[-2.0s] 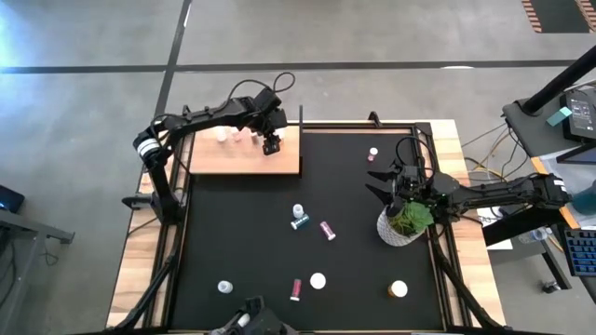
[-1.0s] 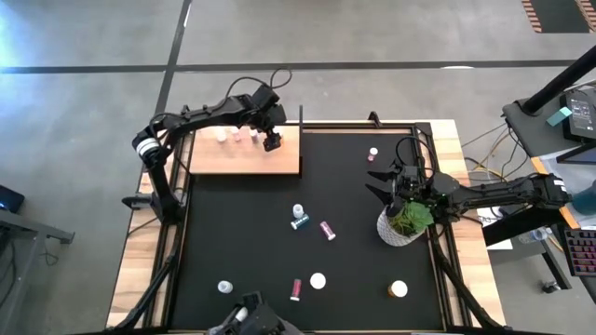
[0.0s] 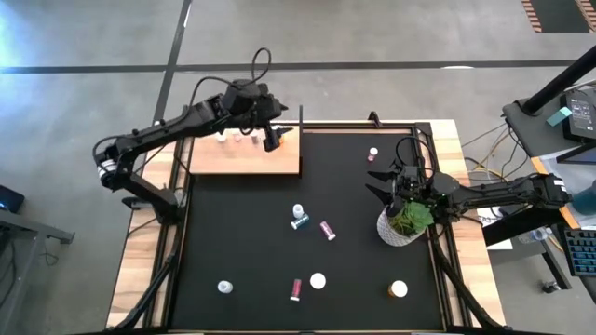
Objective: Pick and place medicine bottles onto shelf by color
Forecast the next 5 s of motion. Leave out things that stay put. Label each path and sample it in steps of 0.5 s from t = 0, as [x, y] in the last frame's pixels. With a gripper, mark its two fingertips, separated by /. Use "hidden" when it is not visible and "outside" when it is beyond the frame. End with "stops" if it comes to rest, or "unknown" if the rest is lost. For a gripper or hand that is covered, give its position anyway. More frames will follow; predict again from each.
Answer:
left gripper: [293, 128]/[281, 143] [310, 137]/[314, 154] [324, 160]/[328, 178] [326, 181]/[323, 198] [324, 200]/[315, 217] [321, 215]/[306, 232] [314, 214]/[298, 228] [308, 211]/[293, 223] [305, 210]/[293, 220] [303, 210]/[294, 218] [303, 204]/[294, 211]

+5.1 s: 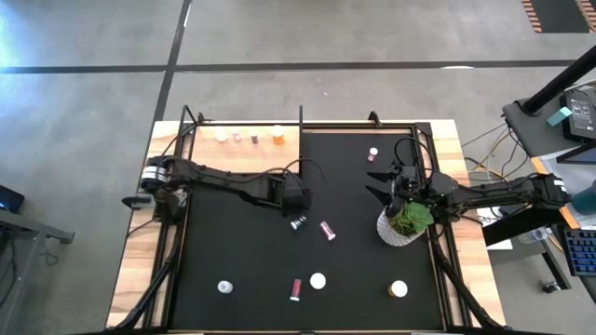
left gripper: [303, 202]/[293, 209] [290, 181]/[281, 192] [255, 169]/[249, 179] [242, 160]/[237, 169] [230, 151]/[225, 160] [222, 145]/[218, 154] [221, 145]/[217, 154] [221, 144]/[217, 155] [223, 140]/[216, 155] [231, 137]/[223, 153] [254, 139]/[246, 157]

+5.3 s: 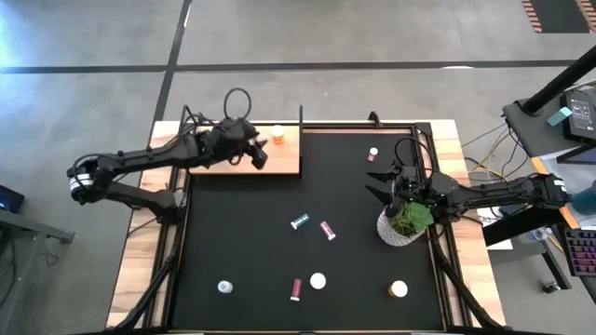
white medicine bottle: [225, 287] [225, 287] [225, 287] [225, 287] hidden hidden hidden hidden hidden hidden [246, 185]
left gripper: [267, 140]/[260, 159] [287, 174]/[278, 193] [306, 208]/[296, 228] [314, 240]/[300, 261] [267, 272]/[248, 287] [240, 283]/[221, 295] [233, 283]/[219, 292] [230, 283]/[221, 290] [230, 283]/[221, 290] [255, 239]/[246, 248] [254, 194]/[244, 200]

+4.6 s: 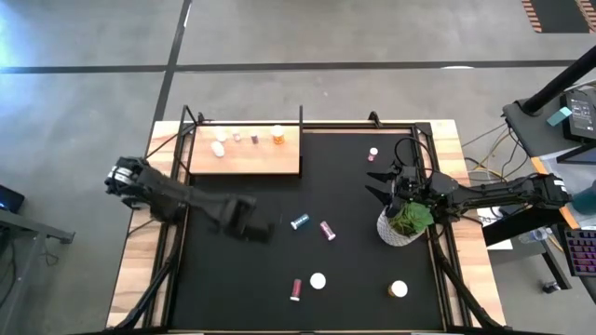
white medicine bottle: hidden [246, 185] [222, 170] [220, 167] [218, 165] stops
left gripper: [260, 231]/[250, 239] [252, 184]/[242, 191] [228, 169]/[218, 176] [226, 166]/[216, 173] [224, 164]/[214, 171] [223, 163]/[212, 169] [224, 162]/[211, 170] [227, 157]/[212, 168] [234, 141]/[222, 154] [241, 126]/[232, 141] [249, 99]/[249, 113]

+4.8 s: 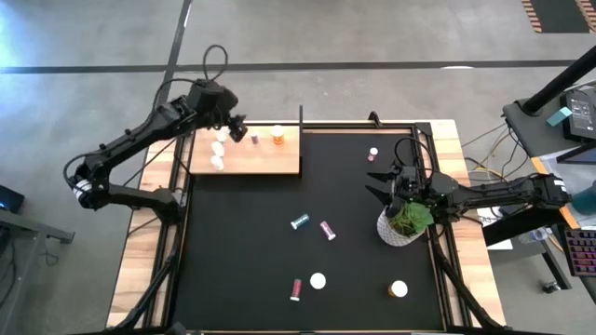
left gripper: [246, 116]/[238, 133] [254, 73]/[265, 84] [255, 62]/[266, 73] [255, 62]/[266, 73] [260, 64]/[271, 75] [269, 73]/[277, 83] [282, 91]/[288, 101] [294, 117]/[297, 129] [305, 142]/[305, 155] [316, 163]/[313, 177] [322, 178]/[319, 192]
right gripper: [367, 172]/[365, 185] [368, 168]/[365, 181] [374, 157]/[368, 173] [402, 115]/[389, 128] [427, 100]/[419, 112] [417, 106]/[411, 119] [393, 146]/[393, 161] [377, 200]/[383, 213] [378, 236]/[388, 250] [390, 259]/[404, 276] [396, 275]/[409, 295]

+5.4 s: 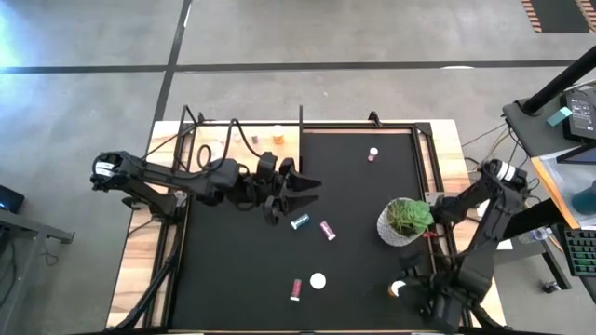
amber pill bottle with white cap: [398, 289] [398, 289] [399, 292] [399, 294] [400, 297] [378, 263] [354, 227] [331, 199] [312, 191] stops
left gripper: [322, 183]/[319, 197] [322, 183]/[319, 197] [322, 183]/[319, 197] [322, 183]/[319, 197] [322, 183]/[319, 197] [319, 187]/[315, 203] [315, 191]/[311, 208] [313, 191]/[309, 209] [312, 183]/[309, 202] stops
right gripper: [395, 278]/[400, 301] [394, 280]/[400, 301] [395, 283]/[401, 302] [397, 285]/[402, 303] [398, 288]/[403, 304] [378, 254]/[382, 271] [356, 217]/[360, 234] [335, 190]/[338, 207] [316, 181]/[320, 197] stops

